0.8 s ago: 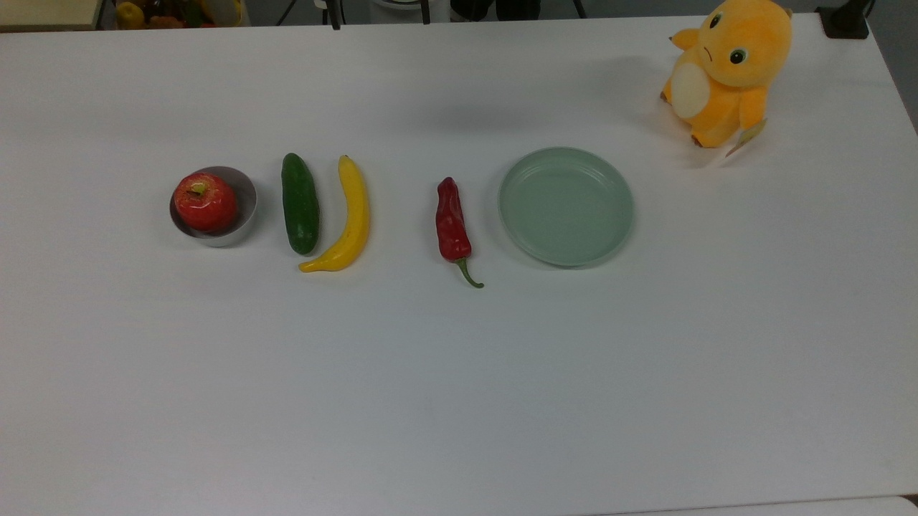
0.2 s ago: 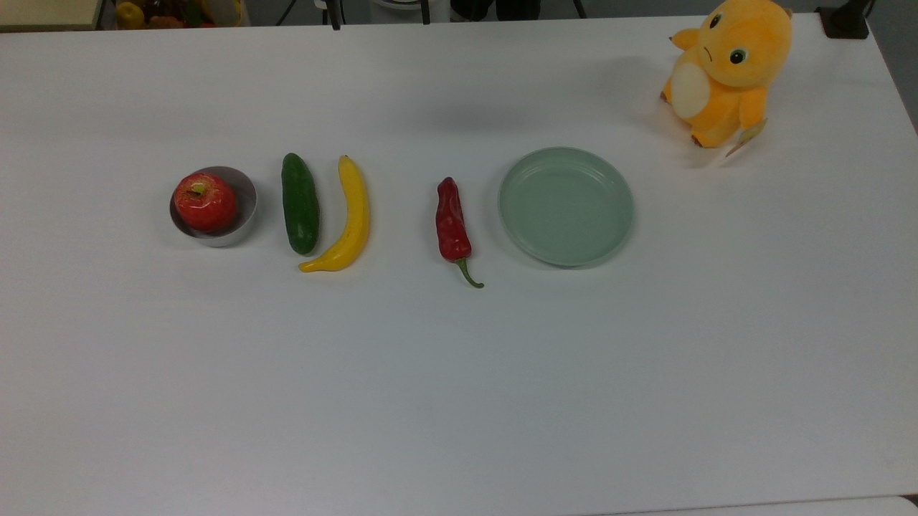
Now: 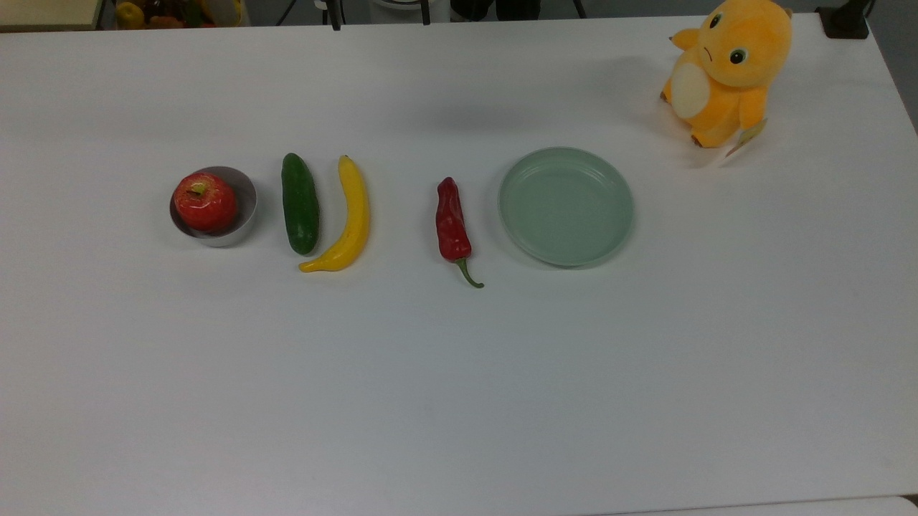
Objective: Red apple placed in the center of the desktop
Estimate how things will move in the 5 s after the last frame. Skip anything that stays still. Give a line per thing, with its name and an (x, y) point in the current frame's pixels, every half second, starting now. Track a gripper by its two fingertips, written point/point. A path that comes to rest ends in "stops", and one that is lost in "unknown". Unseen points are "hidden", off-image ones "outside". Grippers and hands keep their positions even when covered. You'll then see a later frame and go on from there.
black two-finger gripper: (336, 29)/(426, 22) (335, 29)/(426, 22) (317, 46)/(407, 35) (266, 83)/(356, 75) (205, 138)/(292, 131) (184, 177)/(264, 165) (164, 195)/(241, 183) (164, 202)/(236, 189) (172, 202)/(228, 191) stops

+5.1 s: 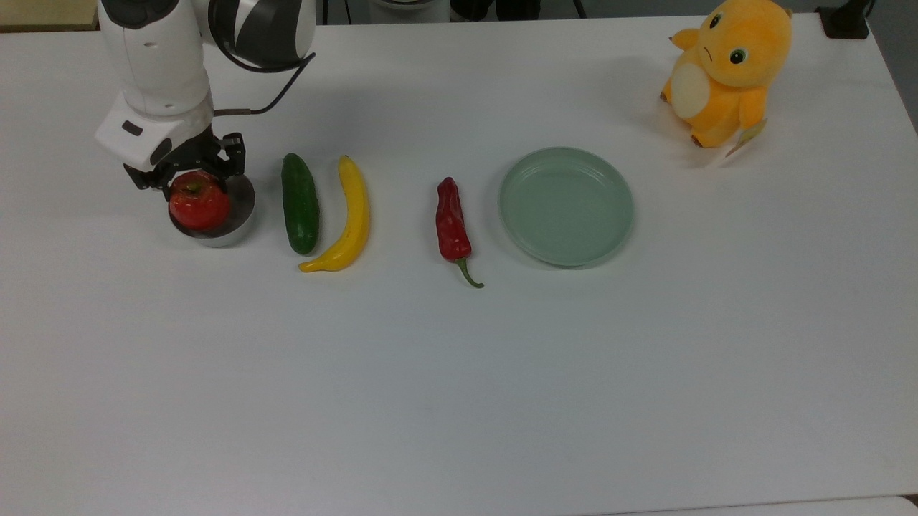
red apple: (199, 201) (192, 184) (219, 139) (270, 98) (353, 101) (392, 152) (406, 194) (405, 208) stops
black two-finger gripper: (169, 199)/(225, 189) (160, 181)/(220, 174) (184, 135)/(248, 127) (235, 95)/(300, 85) (321, 101)/(380, 88) (363, 153)/(417, 140) (380, 194)/(431, 182) (371, 204)/(431, 191) (350, 156)/(426, 145) outside outside

